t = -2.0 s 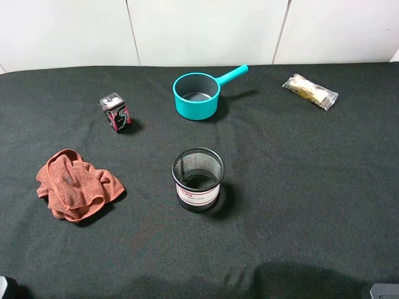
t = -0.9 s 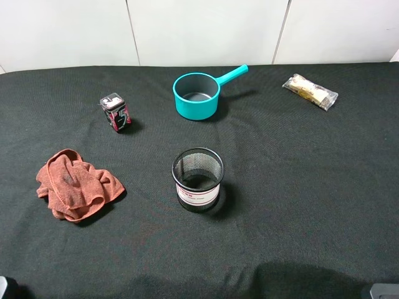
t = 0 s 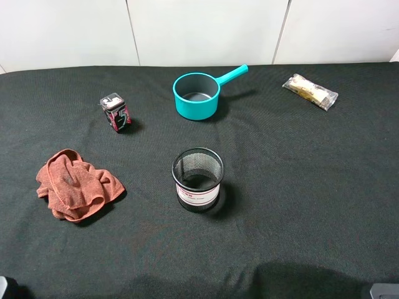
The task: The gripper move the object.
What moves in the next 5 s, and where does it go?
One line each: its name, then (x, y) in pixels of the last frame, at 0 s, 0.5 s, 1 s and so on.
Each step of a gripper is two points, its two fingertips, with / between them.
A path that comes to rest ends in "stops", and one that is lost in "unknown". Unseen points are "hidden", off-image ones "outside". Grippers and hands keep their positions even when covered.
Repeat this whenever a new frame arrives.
black robot gripper: outside outside outside outside (25, 111)/(1, 90) (53, 94)/(12, 70) (88, 101)/(47, 76) (112, 112)/(77, 86) (124, 120)/(90, 97) (130, 124)/(97, 103) (128, 123)/(95, 102)

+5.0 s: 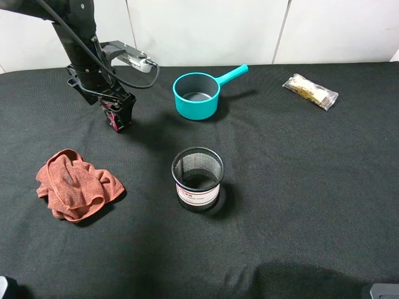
black and pink gum tin: (116, 113) (116, 113) (116, 113) (116, 113) (116, 113) (117, 113) (118, 105) (120, 87) (138, 65) (166, 63) (189, 72)
black robot gripper: (128, 123)/(95, 102) (128, 128)/(96, 108) (129, 131)/(97, 111) (130, 135)/(98, 115) (127, 132)/(101, 117) (122, 129)/(106, 119) (123, 121)/(107, 112) (126, 103)/(110, 94) (144, 80)/(127, 71) (171, 78)/(153, 68) (193, 87)/(175, 76)

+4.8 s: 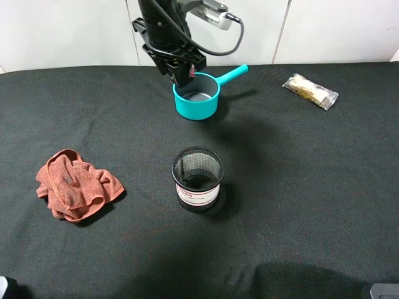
black and pink gum tin: (180, 69) (199, 75) (213, 81) (223, 87) (227, 96) (231, 103) (232, 105) (231, 106) (231, 106) (230, 109) (230, 111)
black robot gripper: (185, 83)/(166, 73) (203, 90)/(185, 78) (217, 96)/(199, 84) (226, 103)/(209, 91) (229, 112)/(214, 100) (233, 119)/(219, 108) (233, 121)/(219, 110) (233, 122)/(219, 111) (233, 122)/(219, 111) (232, 125)/(219, 114) (232, 127)/(219, 115)

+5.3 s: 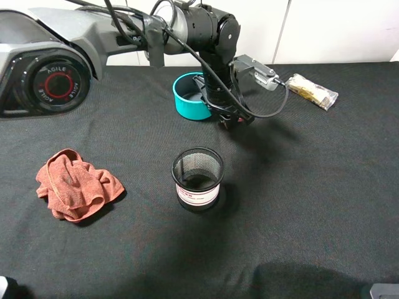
black robot gripper: (231, 127)/(219, 116) (232, 128)/(219, 116) (234, 127)/(218, 114) (235, 125)/(217, 112) (241, 113)/(222, 99) (244, 88)/(225, 74) (244, 55)/(222, 41) outside outside outside outside

